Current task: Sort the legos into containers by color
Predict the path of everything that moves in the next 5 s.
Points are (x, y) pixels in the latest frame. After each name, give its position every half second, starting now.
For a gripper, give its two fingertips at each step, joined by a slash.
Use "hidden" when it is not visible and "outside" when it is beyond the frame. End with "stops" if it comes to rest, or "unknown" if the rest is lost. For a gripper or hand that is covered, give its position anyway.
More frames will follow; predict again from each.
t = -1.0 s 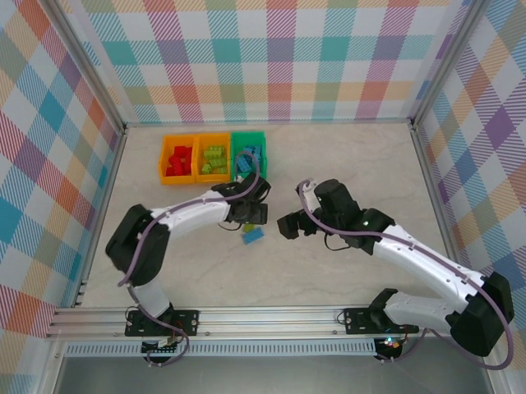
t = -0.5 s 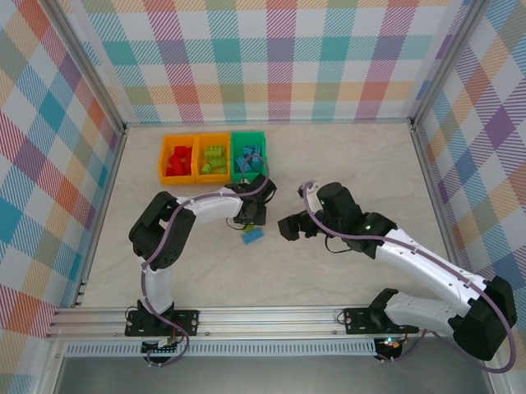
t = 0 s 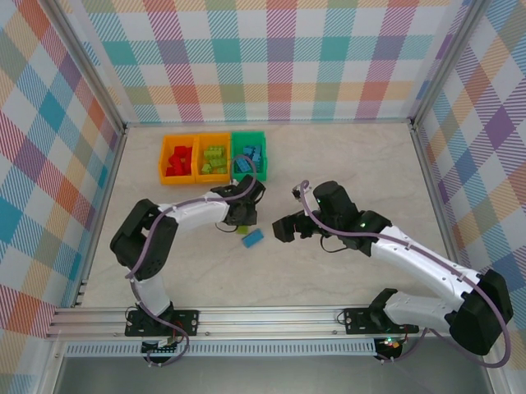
lime green lego brick: (242, 229) hidden hidden (213, 156) stops
blue lego brick: (252, 238) (251, 236) (251, 236) (251, 236) hidden hidden (258, 195) (254, 182) (248, 166) (245, 157) (245, 157)
robot's left gripper: (239, 217)/(247, 217) (213, 157)/(220, 155) (203, 149)/(220, 143) (212, 178)/(235, 180) (202, 231)/(223, 244) (200, 251)/(226, 258) (204, 238)/(229, 241) (203, 217)/(230, 217) (194, 214)/(223, 216) (168, 207)/(200, 206) (161, 205)/(189, 201)
robot's right gripper: (274, 226)/(297, 215) (273, 227)/(295, 217) (276, 229)/(299, 220) (261, 241)/(285, 233) (242, 244)/(263, 227) (246, 241)/(258, 230) (250, 217)/(264, 210) (241, 156)/(255, 150) (239, 159)/(261, 147) (315, 168)/(346, 163) (353, 192)/(383, 195)

